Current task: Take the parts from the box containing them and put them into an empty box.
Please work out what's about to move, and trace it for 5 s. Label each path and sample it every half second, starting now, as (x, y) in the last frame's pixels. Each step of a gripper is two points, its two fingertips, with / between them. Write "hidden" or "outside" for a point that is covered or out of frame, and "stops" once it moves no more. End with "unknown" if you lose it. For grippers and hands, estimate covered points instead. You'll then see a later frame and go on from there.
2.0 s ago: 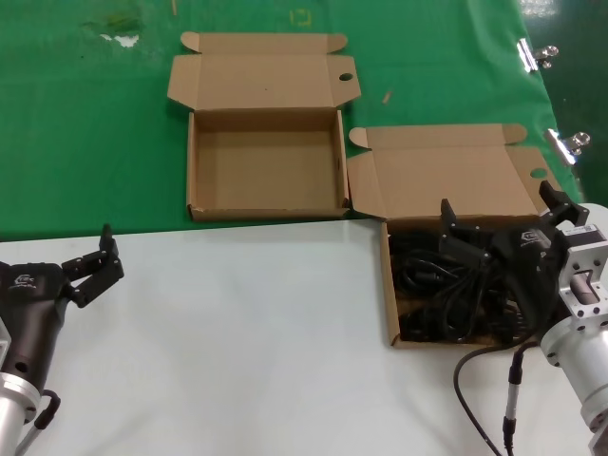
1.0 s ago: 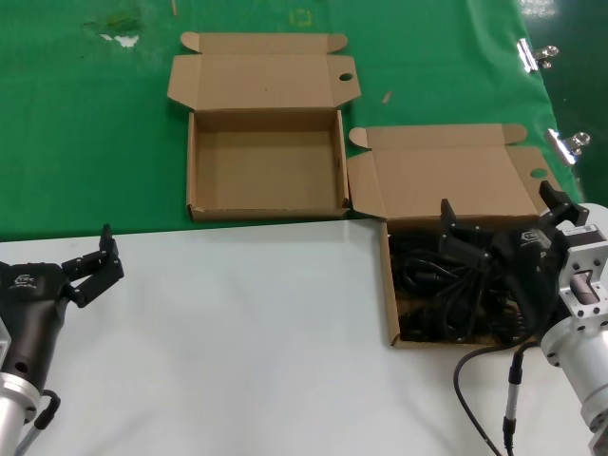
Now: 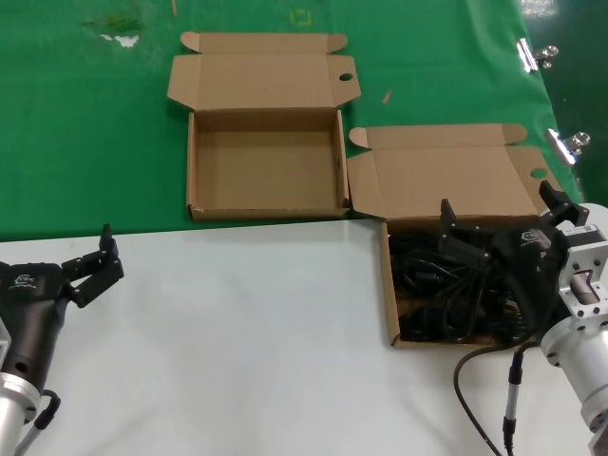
robot's left gripper: outside/(105, 226) outside/(105, 226) outside/(105, 226) (2, 223)/(100, 223) (25, 215)/(83, 215) (41, 212)/(69, 212) (52, 211)/(60, 211) stops
robot's right gripper: (446, 203)/(541, 186) (446, 203)/(541, 186) (446, 203)/(541, 186) (446, 203)/(541, 186) (446, 203)/(541, 186) (445, 210)/(539, 190) (437, 202)/(528, 158) (414, 198)/(489, 124) (399, 202)/(441, 100) (425, 278)/(409, 177) (470, 290)/(424, 213)

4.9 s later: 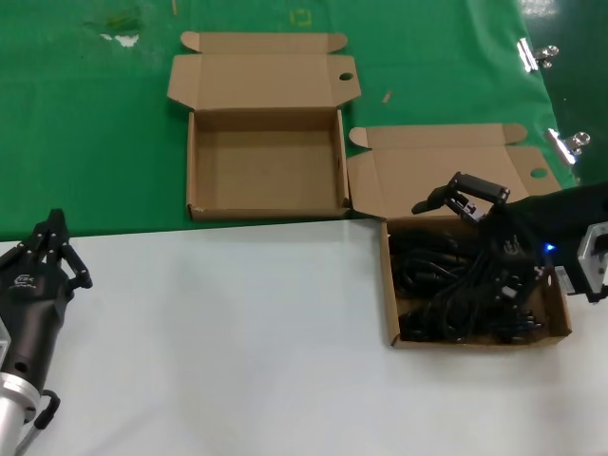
bundled black power cord: (474, 288) (474, 288) (474, 288) (474, 288) (473, 288) (462, 285) (456, 277) (449, 255) (396, 215) (332, 185) (277, 167)
robot's right gripper: (463, 295)/(419, 213) (485, 278)/(434, 212) (500, 293)/(448, 230) (498, 307)/(446, 245) (492, 306)/(446, 252) (471, 303)/(443, 270) (460, 300)/(447, 284) (449, 269)/(444, 263) (403, 227)/(400, 220) (340, 196)/(336, 190) (282, 177)/(278, 171)

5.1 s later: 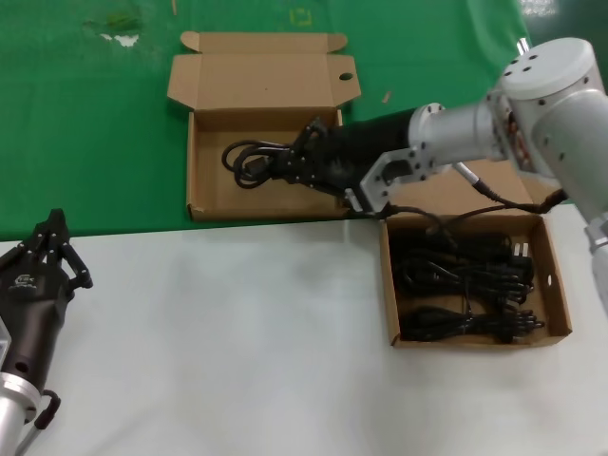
robot's left gripper: (53, 211)/(59, 211) (53, 211)/(59, 211) (53, 211)/(59, 211) (53, 211)/(59, 211) (53, 211)/(59, 211) (53, 211)/(59, 211) (53, 211)/(59, 211) (52, 211)/(59, 211) (45, 212)/(66, 212) (32, 214)/(78, 214) (7, 221)/(97, 221)
robot's right gripper: (276, 176)/(272, 170) (276, 182)/(273, 176) (270, 172)/(266, 167) (267, 176)/(258, 164) (270, 183)/(252, 152) (284, 169)/(260, 108) (297, 127)/(285, 41) (310, 111)/(307, 17) (319, 129)/(330, 36) (337, 154)/(374, 67) (362, 174)/(423, 101)

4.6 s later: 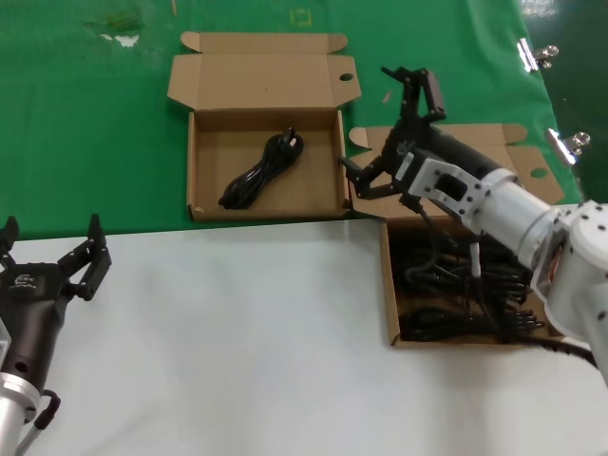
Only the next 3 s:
robot's left gripper: (26, 215)/(83, 215) (4, 222)/(99, 222) outside/(105, 226) stops
robot's right gripper: (341, 159)/(383, 74) (368, 177)/(433, 108) (404, 190)/(488, 143) (448, 199)/(544, 178) (453, 200)/(550, 181) stops

